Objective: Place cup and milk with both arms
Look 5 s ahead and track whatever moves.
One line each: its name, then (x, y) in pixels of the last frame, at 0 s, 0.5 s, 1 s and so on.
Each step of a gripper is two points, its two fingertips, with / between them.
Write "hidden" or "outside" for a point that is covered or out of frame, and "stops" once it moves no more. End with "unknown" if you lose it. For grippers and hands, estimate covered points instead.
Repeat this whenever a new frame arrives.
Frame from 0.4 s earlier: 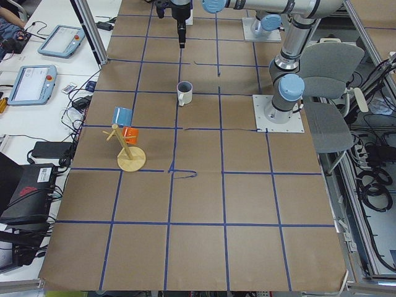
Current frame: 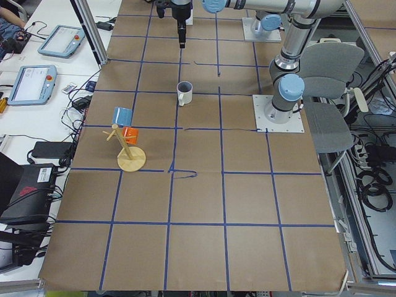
white mug: (184, 93) (184, 93) (184, 93) (184, 93) (184, 93) (184, 93) (184, 93) (182, 83) (183, 72) (186, 61) (187, 57)
right gripper: (182, 48)/(182, 45) (182, 49)/(182, 45) (182, 50)/(182, 46) (182, 61)/(182, 57) (181, 76)/(181, 72) (181, 86)/(181, 82) (182, 87)/(182, 83) (181, 76)/(181, 73) (182, 64)/(182, 61) (186, 53)/(186, 49) (187, 49)/(187, 45)

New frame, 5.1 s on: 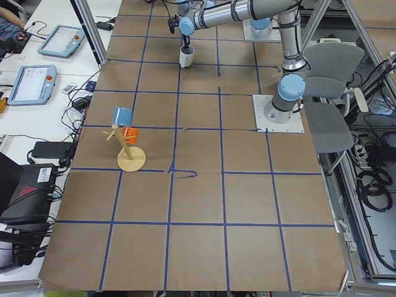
blue and white milk carton: hidden hidden (184, 14) (182, 22) (180, 30) (179, 35) (179, 39) stops
right gripper: (187, 49)/(187, 45) (184, 44)/(184, 40) (182, 39)/(182, 34) (188, 38)/(188, 34) (191, 40)/(191, 35) (189, 42)/(189, 38) stops
left gripper: outside outside (183, 4)/(183, 1) (181, 12)/(181, 8) (180, 19)/(180, 15) (179, 24)/(179, 20) (179, 28)/(179, 24) (179, 28)/(179, 24) (179, 28)/(179, 24) (181, 19)/(181, 15) (183, 14)/(183, 10)

